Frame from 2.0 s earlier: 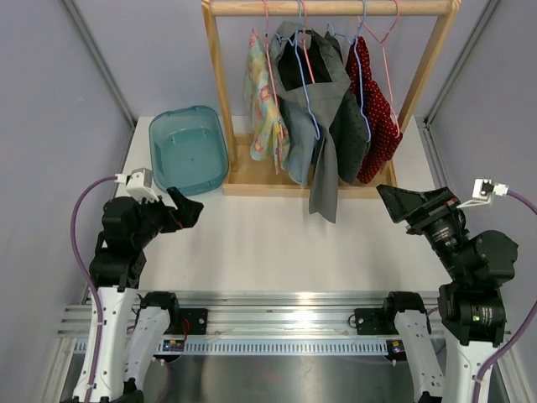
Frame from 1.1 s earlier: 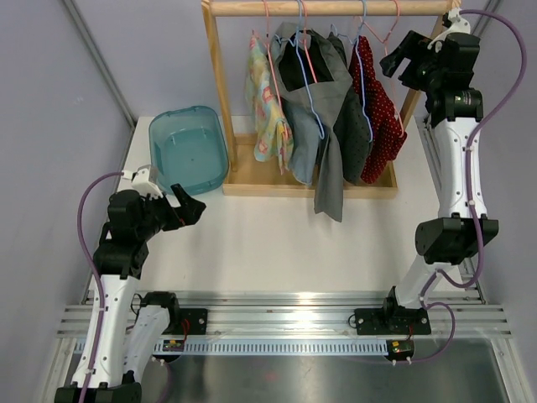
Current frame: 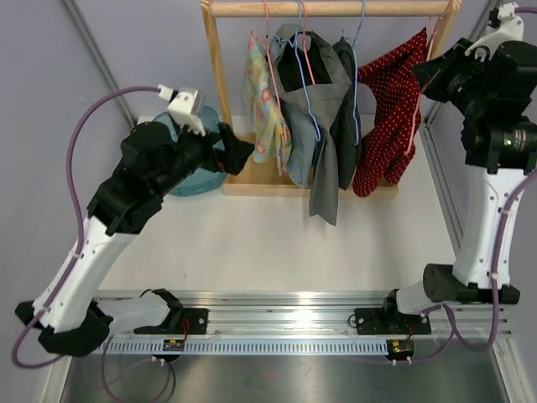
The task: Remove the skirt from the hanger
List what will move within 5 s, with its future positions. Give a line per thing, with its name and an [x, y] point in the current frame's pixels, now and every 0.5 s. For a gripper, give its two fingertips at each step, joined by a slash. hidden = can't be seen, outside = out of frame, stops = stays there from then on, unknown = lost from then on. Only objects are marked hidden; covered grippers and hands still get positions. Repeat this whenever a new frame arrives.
red polka-dot skirt: [390, 113] [394, 177] [376, 191] [344, 251] [286, 294] [279, 283] [252, 228] [176, 120] [193, 161] stops
pink wire hanger: [424, 80] [429, 130] [417, 147] [411, 130] [402, 81] [394, 61] [399, 71] [398, 67] [402, 63] [394, 60] [400, 62]
robot's left gripper: [221, 136]/[252, 145] [348, 195]/[371, 225] [379, 216]/[379, 217] [317, 275]/[317, 275] [282, 299]/[282, 299] [279, 291]/[279, 291] [235, 184]/[235, 184] [179, 91]/[179, 91] [178, 165]/[207, 159] [171, 207]/[202, 203] [172, 212]/[203, 207]
robot's right gripper: [416, 68]/[416, 68] [415, 134]/[415, 134] [404, 153]/[404, 153] [405, 139]/[405, 139] [394, 74]/[394, 74] [383, 66]/[383, 66] [377, 85]/[402, 99] [395, 117]/[424, 129] [397, 114]/[426, 117] [347, 75]/[371, 80] [354, 84]/[354, 84]

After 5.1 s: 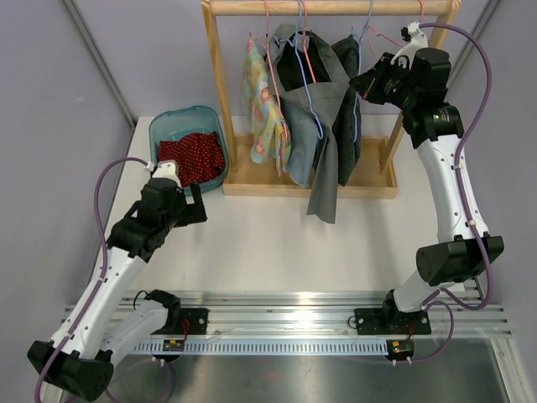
dark grey dotted skirt: [345, 111] [355, 118] [373, 146] [373, 170] [364, 188] [353, 213] [320, 244] [316, 250] [311, 250] [230, 211] [182, 159]
grey pleated skirt: [312, 109] [312, 109] [311, 109] [311, 109] [309, 109] [305, 108] [299, 113] [292, 120] [291, 118] [290, 121] [290, 123]
light blue denim skirt: [298, 123] [297, 123] [295, 123] [295, 123] [293, 122] [289, 121] [280, 118] [272, 118] stops
pastel floral skirt: [265, 107] [265, 107] [264, 107] [264, 107] [263, 106] [261, 103] [262, 109] [251, 121] stops
blue wire hanger: [358, 67] [375, 74] [400, 105] [400, 125] [387, 133] [370, 138] [379, 96] [389, 65] [387, 68] [384, 69] [383, 67]
blue wire hanger: [300, 67] [300, 67] [299, 67] [299, 67] [297, 67] [295, 68] [287, 71] [281, 69] stops
robot's left gripper: [172, 211]/[203, 207] [213, 166]/[246, 174] [303, 147]/[331, 169] [351, 165]/[372, 191] [368, 180]/[368, 180] [328, 247]/[328, 247] [306, 297]/[306, 297] [309, 309]/[309, 309] [292, 280]/[292, 280] [204, 180]/[204, 180] [176, 79]/[176, 79]
robot's right gripper: [353, 82]/[353, 82] [368, 78]/[368, 78] [396, 123]/[396, 123] [390, 147]/[390, 147] [390, 149]/[390, 149] [378, 136]/[378, 136] [389, 96]/[389, 96] [399, 62]/[399, 62] [386, 82]/[388, 83] [381, 114]/[412, 124] [377, 154]/[407, 163]

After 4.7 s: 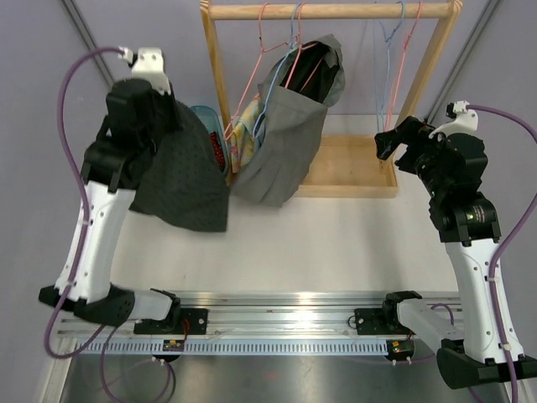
dark grey dotted skirt: [179, 170] [185, 150] [180, 151] stops
grey pleated skirt: [289, 123] [290, 123] [292, 125] [291, 124] [291, 125] [309, 118] [330, 119] [346, 134] [351, 144] [357, 145] [346, 178]
light blue denim skirt: [272, 118] [272, 118] [273, 118] [273, 118] [273, 118] [284, 121] [296, 128] [299, 125] [297, 121] [296, 122] [293, 124]
pastel floral skirt: [250, 123] [249, 123] [249, 125] [250, 124] [249, 124] [259, 121] [265, 122] [265, 116] [264, 114] [266, 116] [265, 120]
pink wire hanger: [299, 67] [299, 67] [299, 67] [300, 67] [300, 67] [313, 67] [334, 71] [353, 86] [366, 99] [374, 100] [379, 108]
blue wire hanger: [280, 71] [280, 71] [281, 71] [281, 71] [281, 71] [290, 78] [298, 82] stops
pink wire hanger: [259, 71] [258, 71] [258, 71] [259, 71] [259, 71] [262, 77] [267, 81] [269, 79] [268, 79] stops
robot's left gripper: [173, 107]/[173, 107] [171, 118]/[199, 113] [157, 170]/[189, 164] [163, 198]/[193, 193] [163, 197]/[194, 193] [164, 197]/[195, 193] [163, 196]/[194, 192] [220, 171]/[251, 182] [322, 200]/[348, 225] [357, 209]/[357, 209] [343, 283]/[343, 283]
robot's right gripper: [379, 136]/[409, 146] [369, 156]/[397, 158] [329, 78]/[351, 76] [292, 75]/[313, 78] [285, 71]/[294, 72] [298, 72]/[298, 72] [333, 61]/[333, 61] [352, 95]/[352, 95] [357, 103]/[357, 103] [370, 103]/[370, 103] [378, 97]/[378, 97]

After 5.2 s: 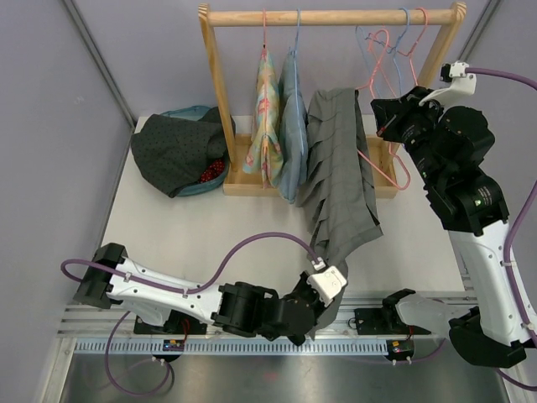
grey pleated skirt: [339, 195] [332, 191] [283, 211] [234, 235] [215, 199] [170, 145] [182, 153] [189, 164] stops
light blue denim skirt: [292, 128] [293, 120] [291, 120] [289, 124] [293, 106] [293, 119] [293, 120] [300, 145] [296, 116] [305, 150] [307, 138]
pastel floral skirt: [265, 124] [264, 121] [263, 116] [262, 116] [263, 100] [262, 113] [264, 118] [265, 143] [266, 109] [269, 137] [267, 110]
pink wire hanger: [401, 71] [401, 76] [398, 71] [392, 66] [400, 65] [404, 67] [401, 85] [413, 90] [399, 87] stops
blue wire hanger: [385, 72] [386, 77] [383, 71] [379, 64] [386, 64] [392, 67] [391, 84] [395, 90] [388, 85] [380, 84] [391, 86]
pink wire hanger: [380, 113] [403, 172] [389, 127] [366, 64] [380, 61] [371, 67] [370, 88] [358, 88] [354, 89] [356, 86] [362, 83]
blue wire hanger: [297, 82] [298, 81] [294, 73] [289, 66] [290, 61] [290, 67] [289, 85] [298, 97] [301, 85] [311, 96] [319, 78]
pink wire hanger: [265, 82] [264, 81] [263, 73] [261, 66] [260, 61] [259, 68] [259, 84] [264, 92] [268, 84] [272, 93] [270, 85]
robot's left gripper: [334, 290]/[334, 290] [319, 206]/[319, 206] [244, 199]/[244, 199] [186, 174]/[186, 174] [176, 128]/[176, 128] [115, 60]/[115, 60] [163, 85]/[167, 84] [153, 114]/[181, 106] [163, 167]/[194, 161] [166, 200]/[196, 195] [169, 192]/[199, 188]
robot's right gripper: [378, 100]/[378, 100] [405, 152]/[405, 152] [404, 110]/[404, 110] [362, 60]/[362, 60] [380, 42]/[380, 42] [370, 65]/[370, 65] [373, 90]/[373, 90] [342, 91]/[366, 87] [294, 69]/[317, 64] [290, 93]/[298, 92] [292, 66]/[302, 65]

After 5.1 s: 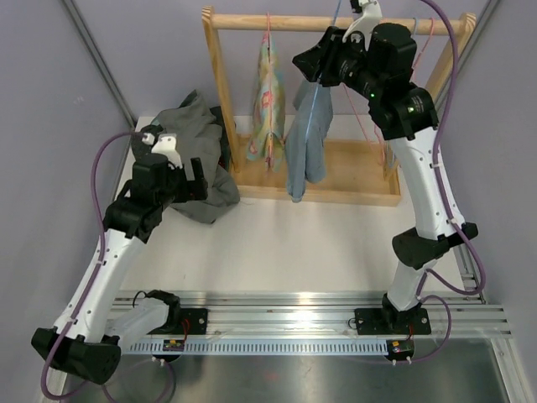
light blue denim skirt: [307, 136] [322, 153] [323, 144] [324, 157] [314, 159] [329, 149] [331, 151] [334, 167] [297, 232] [291, 244] [291, 243]
pastel floral skirt: [267, 105] [270, 121] [270, 119] [272, 118] [272, 118] [271, 112] [271, 122] [267, 111] [262, 116] [270, 124] [269, 122]
pink wire hanger: [362, 82] [367, 85] [367, 88] [368, 88] [361, 88] [367, 88] [369, 88] [370, 88] [368, 91] [357, 75] [353, 76]
blue wire hanger: [321, 76] [341, 85] [348, 88] [351, 89] [344, 92] [351, 88] [356, 88] [355, 88] [351, 84] [329, 70] [329, 76]
pink wire hanger: [269, 84] [265, 83] [265, 79] [265, 80] [264, 82] [267, 83] [269, 87] [269, 82] [267, 84] [269, 75] [270, 72]
robot's left gripper: [174, 184]/[206, 182] [269, 159]/[292, 183] [327, 179]/[337, 192] [315, 186]/[316, 186] [303, 207]/[303, 207] [309, 221]/[311, 224] [321, 215]/[322, 215] [308, 247]/[308, 247] [285, 298]/[285, 298] [293, 299]/[293, 299] [289, 297]/[289, 297]
robot's right gripper: [295, 61]/[305, 60] [310, 76]/[320, 76] [317, 77]/[327, 76] [322, 77]/[332, 76] [313, 95]/[323, 94] [320, 79]/[330, 78] [325, 78]/[336, 78] [325, 76]/[337, 75] [326, 62]/[337, 62] [301, 55]/[311, 55] [300, 69]/[308, 71]

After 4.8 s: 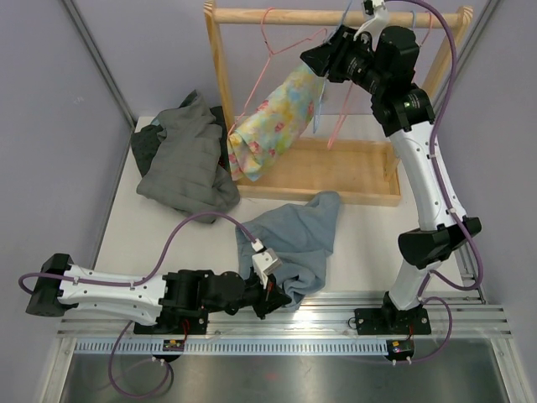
light blue denim skirt: [291, 244] [288, 238] [262, 220] [216, 185] [194, 154] [195, 154] stops
pastel floral skirt: [274, 124] [264, 119] [273, 125] [269, 116] [271, 120] [270, 123] [271, 123] [272, 114] [268, 121] [271, 139] [287, 183]
pink wire hanger: [351, 77] [360, 76] [370, 84] [365, 82] [362, 82] [362, 83] [365, 84] [365, 82] [362, 81] [362, 83] [359, 84]
blue wire hanger: [327, 67] [335, 88] [345, 87] [343, 83] [339, 85] [338, 84] [341, 84] [344, 82] [347, 83] [345, 84] [342, 86]
pink wire hanger: [274, 71] [266, 73] [271, 76] [268, 73] [272, 72] [270, 78] [269, 83] [268, 81] [262, 82] [263, 87] [270, 139]
robot's left gripper: [291, 298]/[291, 298] [284, 274]/[284, 274] [222, 188]/[222, 188] [169, 94]/[169, 94] [138, 29]/[138, 29] [159, 111]/[187, 104] [175, 166]/[207, 165] [178, 211]/[209, 211] [179, 211]/[210, 211] [194, 190]/[224, 193] [253, 151]/[274, 166]
robot's right gripper: [302, 57]/[311, 58] [300, 84]/[316, 87] [322, 72]/[351, 74] [355, 96]/[389, 99] [365, 139]/[399, 138] [337, 131]/[359, 118] [262, 96]/[287, 93] [249, 95]/[268, 95] [262, 95]/[262, 95] [269, 81]/[269, 81] [278, 67]/[278, 67]

